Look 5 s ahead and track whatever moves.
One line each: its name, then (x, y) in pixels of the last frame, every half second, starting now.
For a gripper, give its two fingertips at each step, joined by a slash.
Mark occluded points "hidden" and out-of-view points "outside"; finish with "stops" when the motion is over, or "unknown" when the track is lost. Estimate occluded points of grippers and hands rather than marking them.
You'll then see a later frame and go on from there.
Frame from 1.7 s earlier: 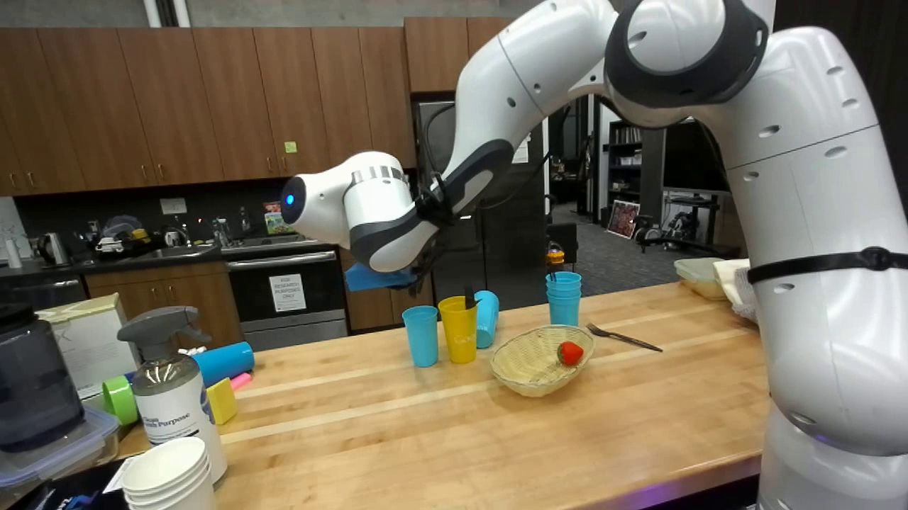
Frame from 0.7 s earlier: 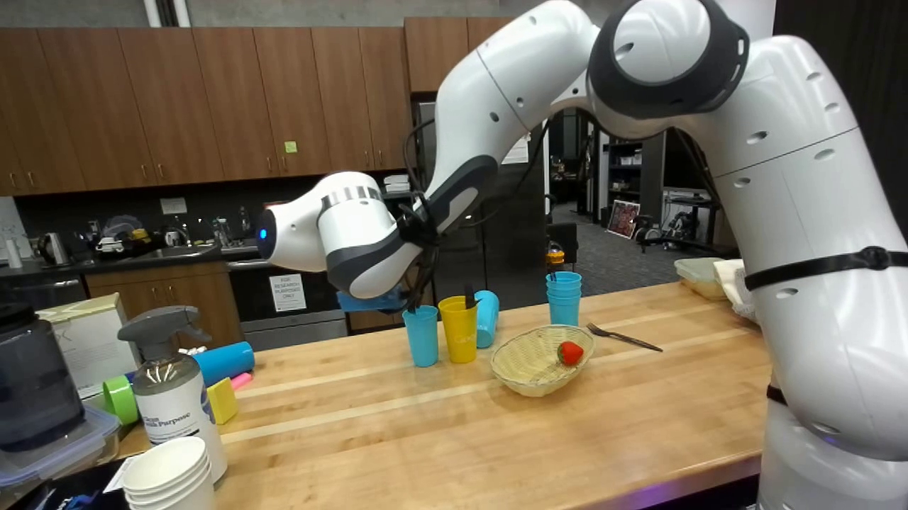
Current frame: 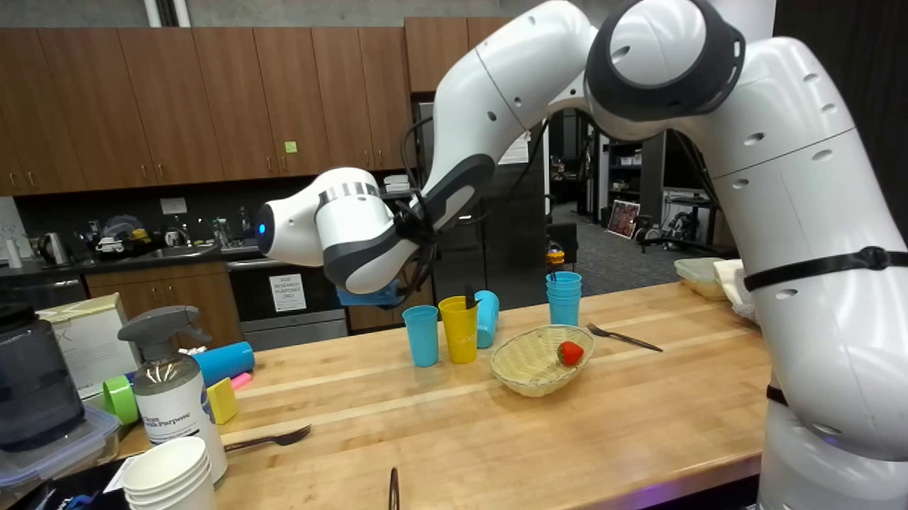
gripper: (440, 256)/(413, 258) (452, 248)/(422, 250) (460, 245)/(429, 249) (458, 250)/(427, 255) (443, 263)/(411, 270) (414, 277)/(378, 293) (391, 281)/(355, 307) (384, 294)/(352, 326) stops

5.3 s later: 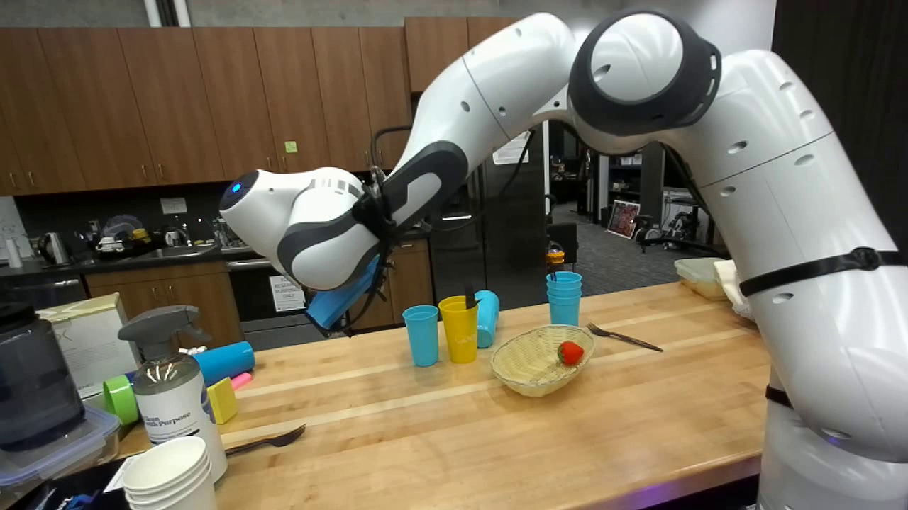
black plastic fork: hidden hidden hidden hidden (359, 475) (398, 419) stops

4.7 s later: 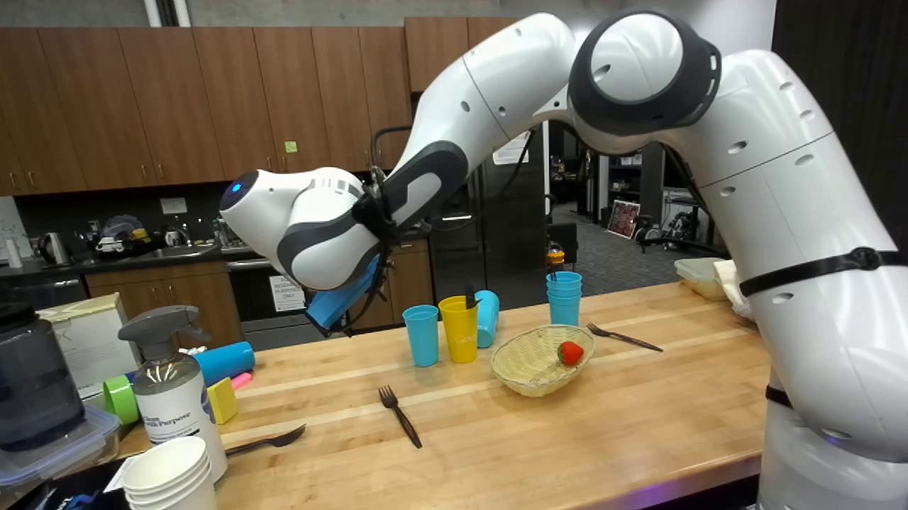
black plastic fork: hidden hidden hidden hidden hidden hidden hidden (335, 466) (394, 446) (426, 433) (421, 433)

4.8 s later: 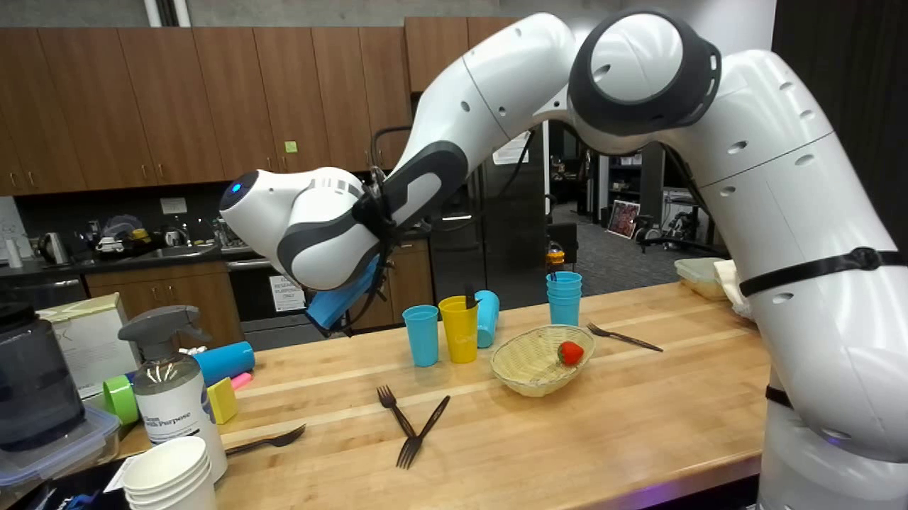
gripper: (383, 300)/(352, 332) (383, 300)/(352, 332) (383, 300)/(352, 332) (383, 300)/(352, 332) (383, 300)/(352, 332) (383, 300)/(352, 332) (378, 330)/(342, 363) (390, 385)/(349, 418) (415, 385)/(378, 412) (415, 386)/(379, 412) (409, 391)/(377, 413)

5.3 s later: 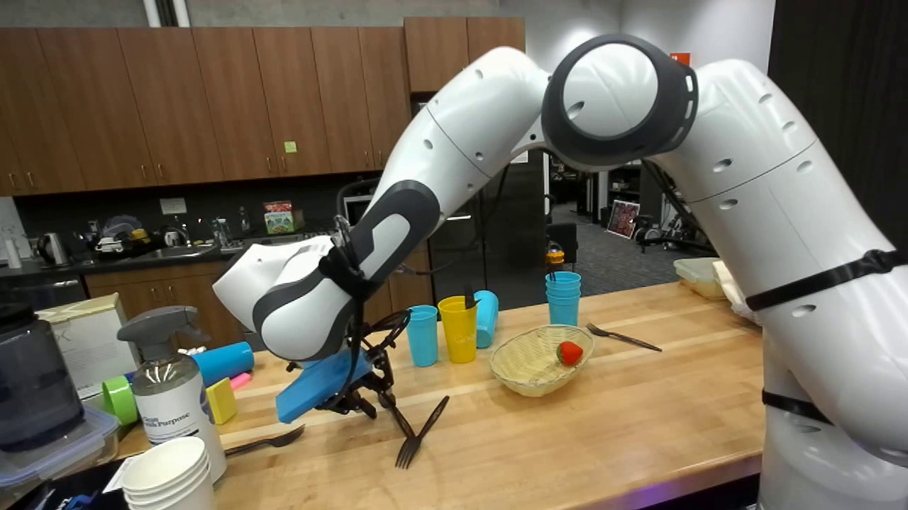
black plastic fork: (397, 415) (397, 415) (397, 415) (397, 415) (403, 413) (404, 412) (404, 412) (404, 412) (402, 411) (388, 402) (380, 403)
gripper: (394, 402)/(376, 413) (377, 413)/(377, 413) (377, 412)/(377, 412) (366, 399)/(364, 400) (379, 387)/(358, 396) (408, 359)/(370, 377) (404, 375)/(363, 392) (406, 381)/(364, 393) (405, 386)/(363, 395) (384, 391)/(364, 394) (373, 395)/(369, 396)

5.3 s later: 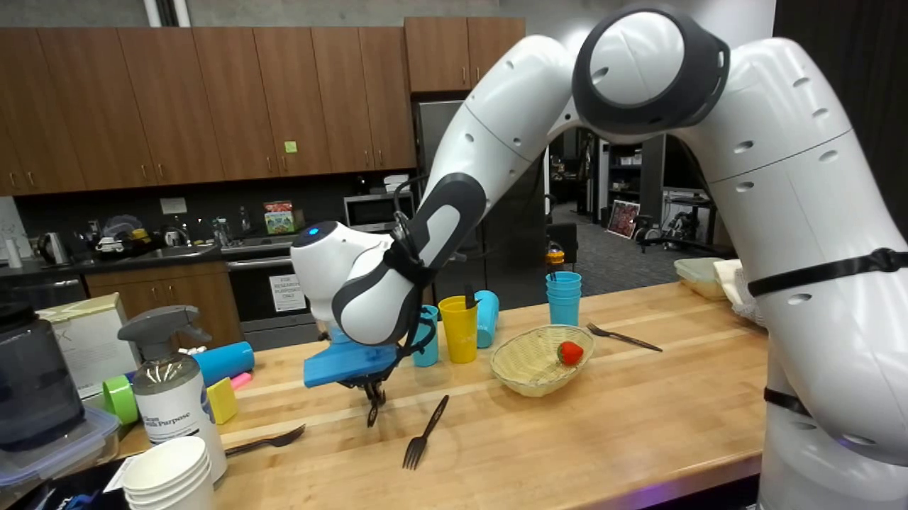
black plastic fork: (375, 405) (426, 402) (452, 402) stops
gripper: (376, 394)/(374, 395) (414, 380)/(414, 380) (448, 338)/(448, 338) (455, 330)/(441, 337) (451, 367)/(416, 385) (447, 387)/(407, 405) (441, 395)/(399, 411) (439, 400)/(396, 413) (439, 404)/(397, 414) (435, 411)/(397, 414) (433, 416)/(397, 413)

